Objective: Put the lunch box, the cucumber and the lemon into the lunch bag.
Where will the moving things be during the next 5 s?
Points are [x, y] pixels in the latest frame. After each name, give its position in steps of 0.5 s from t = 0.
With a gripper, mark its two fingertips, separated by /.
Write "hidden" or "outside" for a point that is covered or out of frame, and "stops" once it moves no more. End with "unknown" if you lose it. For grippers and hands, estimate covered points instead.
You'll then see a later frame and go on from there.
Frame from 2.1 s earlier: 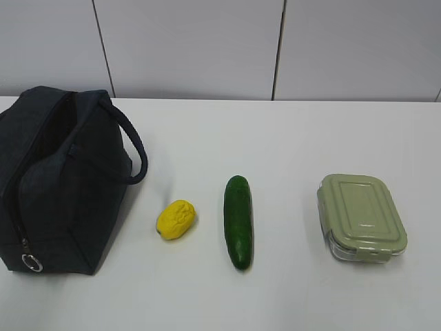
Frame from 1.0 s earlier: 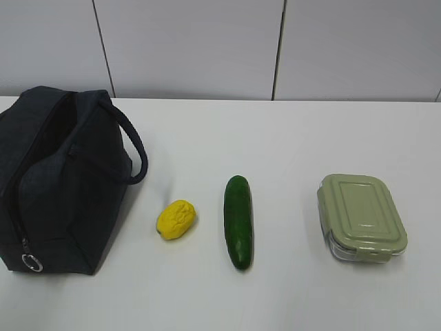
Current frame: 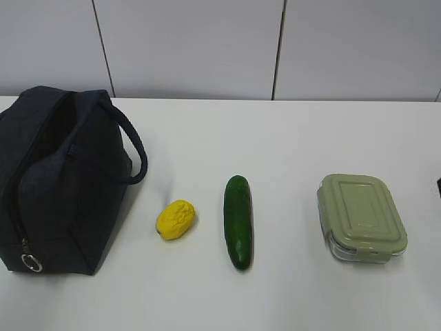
robot's right gripper: [440, 191]/outside [422, 160]/[436, 172] [411, 197]/[424, 209] [411, 190]/[423, 201] [407, 186]/[425, 203] [414, 180]/[429, 197] [409, 198]/[423, 215] [398, 199]/[410, 217] [380, 209]/[391, 225] [376, 201]/[387, 218] [376, 201]/[387, 217]

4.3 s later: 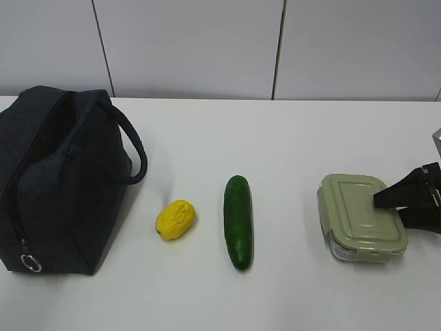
robot's right gripper: [376, 202]/[387, 219] [376, 201]/[387, 218] [376, 196]/[388, 213] [375, 205]/[387, 222] [372, 204]/[383, 220] [371, 204]/[382, 219] [368, 208]/[379, 223] stops

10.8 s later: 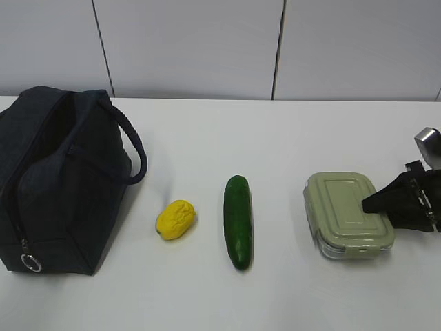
green-lidded lunch box: [349, 215] [352, 214] [354, 210] [355, 203] [354, 195] [350, 187] [341, 176] [332, 153] [328, 121] [297, 110] [260, 102]
robot's left gripper: outside outside outside outside outside outside outside outside outside/[7, 122] outside/[21, 117] [1, 143]/[25, 140]
robot's right gripper: [365, 208]/[374, 221] [368, 204]/[377, 216] [370, 201]/[379, 213] [370, 196]/[380, 209] [372, 187]/[381, 200] [364, 179]/[374, 191] [362, 165]/[372, 178] [343, 147]/[353, 160] [346, 109]/[355, 125] [310, 101]/[318, 118] [277, 96]/[285, 115]

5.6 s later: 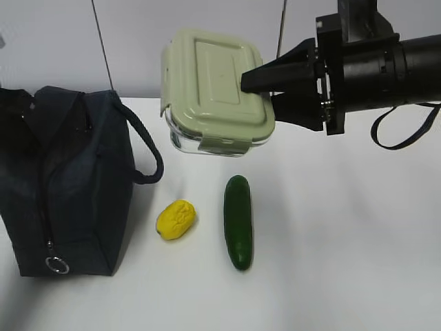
green-lidded lunch box: [216, 94] [205, 82] [195, 70] [191, 82] [192, 108] [194, 122] [195, 123] [187, 131] [172, 144] [167, 147] [166, 149]
dark blue lunch bag: [68, 181] [95, 173] [123, 166] [131, 164] [128, 163] [133, 158] [152, 159] [162, 162] [160, 167] stops
yellow lemon: [176, 219] [184, 219] [192, 219] [199, 220] [204, 220] stops
robot's left gripper: [46, 150]/[47, 150] [78, 132]/[79, 131] [106, 126]/[106, 126] [126, 123]/[126, 122] [133, 113]/[134, 112] [143, 101]/[144, 101] [162, 99]/[162, 99] [181, 96]/[182, 96] [188, 114]/[188, 114] [190, 114]/[190, 113] [192, 114]/[193, 114]
robot's right gripper: [243, 83]/[251, 105] [241, 62]/[247, 87] [224, 54]/[230, 81] [213, 78]/[220, 103] [216, 104]/[224, 126] [216, 116]/[225, 136] [212, 117]/[222, 136] [208, 121]/[219, 137] [186, 147]/[197, 162] [183, 142]/[194, 157] [180, 142]/[191, 158]

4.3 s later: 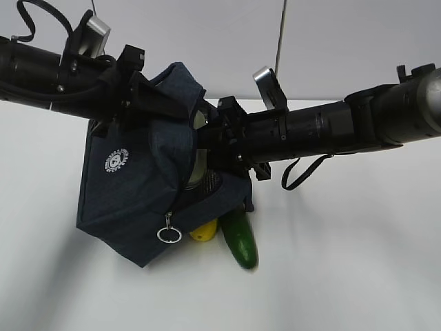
green-lidded lunch box: [167, 147] [166, 148] [165, 149] [166, 151] [166, 158] [168, 161] [169, 162] [170, 163] [172, 165] [173, 163] [173, 161]
dark blue lunch bag: [158, 168] [158, 169] [158, 170] [158, 171] [160, 174] [162, 174] [163, 173] [164, 173] [167, 175] [168, 174] [168, 171]
robot's left gripper: [190, 114]/[190, 113] [192, 114]/[192, 114] [193, 115]/[193, 114] [195, 116]/[195, 115] [195, 116]/[195, 115] [199, 111]/[200, 111] [201, 110]/[202, 110] [202, 112]/[202, 111] [200, 115]/[201, 114] [201, 113]/[201, 112] [201, 110]/[201, 109]
robot's right gripper: [183, 142]/[194, 158] [182, 142]/[193, 158] [180, 142]/[191, 158] [179, 145]/[190, 160] [179, 153]/[191, 167] [180, 154]/[192, 168] [180, 154]/[192, 168] [181, 159]/[193, 172] [188, 158]/[201, 170] [190, 155]/[203, 167] [189, 152]/[203, 166]

